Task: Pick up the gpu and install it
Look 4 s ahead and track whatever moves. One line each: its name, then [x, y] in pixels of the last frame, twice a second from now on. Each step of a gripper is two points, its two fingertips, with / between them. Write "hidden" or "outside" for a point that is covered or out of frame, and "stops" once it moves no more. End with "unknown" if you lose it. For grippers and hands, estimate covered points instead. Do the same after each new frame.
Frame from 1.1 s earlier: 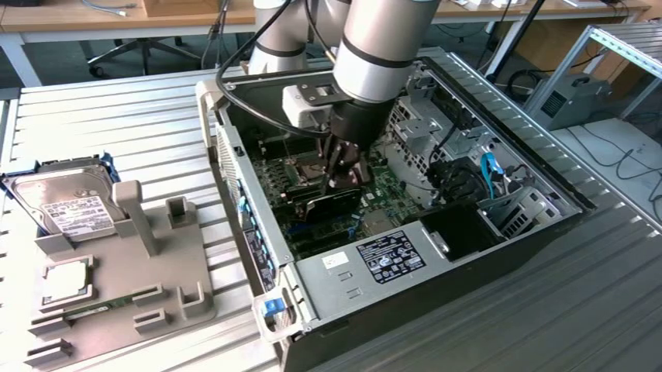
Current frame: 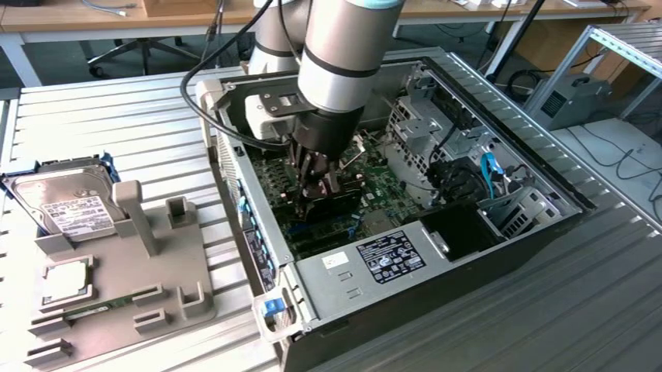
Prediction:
gripper: [303, 199]/[303, 199] [301, 202]/[301, 202] [301, 203]/[301, 204] [301, 204]/[301, 204] [303, 198]/[303, 198] [314, 194]/[314, 194] [328, 190]/[328, 190] [335, 186]/[336, 187] [338, 185]/[338, 185]

